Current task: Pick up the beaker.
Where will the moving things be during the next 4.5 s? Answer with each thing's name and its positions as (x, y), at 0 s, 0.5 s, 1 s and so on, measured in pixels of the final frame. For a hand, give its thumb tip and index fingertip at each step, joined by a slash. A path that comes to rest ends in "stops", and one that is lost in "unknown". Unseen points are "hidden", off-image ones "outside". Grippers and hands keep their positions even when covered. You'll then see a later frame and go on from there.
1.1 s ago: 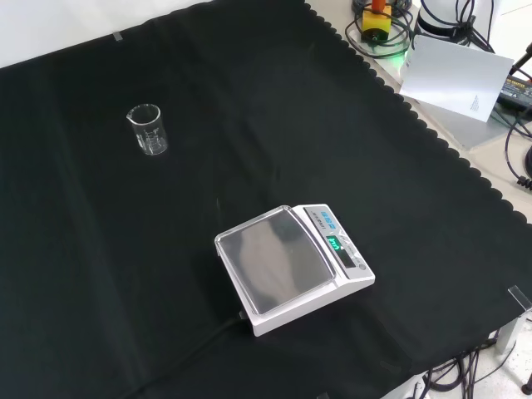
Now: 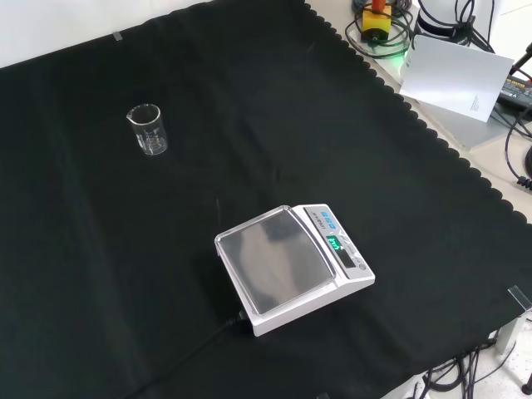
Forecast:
white five-fingered robot hand: outside outside outside (184, 72)/(110, 42) (160, 101)/(91, 76) (162, 114)/(95, 91) (164, 128)/(97, 108) (160, 134)/(94, 116) (164, 139)/(104, 123) (165, 133)/(119, 121)

